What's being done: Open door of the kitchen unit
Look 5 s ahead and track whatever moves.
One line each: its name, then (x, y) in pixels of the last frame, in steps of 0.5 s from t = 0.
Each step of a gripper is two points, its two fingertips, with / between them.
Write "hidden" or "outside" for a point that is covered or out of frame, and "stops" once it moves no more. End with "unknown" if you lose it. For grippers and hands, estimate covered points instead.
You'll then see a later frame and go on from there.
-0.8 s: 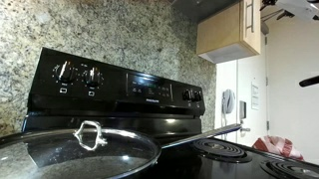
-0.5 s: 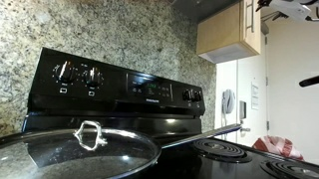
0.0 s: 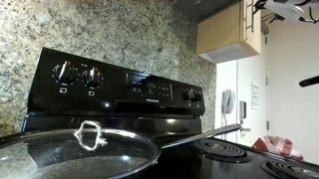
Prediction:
gripper: (270, 21)/(255, 13) (268, 22)/(253, 14) (262, 21)/(246, 13) (261, 21)/(246, 14) (262, 22)/(246, 15) (266, 21)/(250, 14) (269, 22)/(253, 16) (268, 25)/(252, 19) stops

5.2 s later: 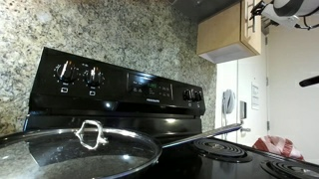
light wooden cabinet door: (252, 21) (253, 21) (254, 21) (256, 20) (259, 20) (268, 20) (276, 19) (277, 20) (279, 20) stops
gripper: (265, 26)/(251, 19) (257, 22)/(252, 19) (257, 21)/(253, 18) (261, 19)/(257, 16) (266, 18)/(263, 15) (279, 15)/(276, 12) (298, 14)/(294, 11) (299, 15)/(295, 13) (299, 16)/(295, 13) (300, 17)/(296, 14) (302, 17)/(298, 14)

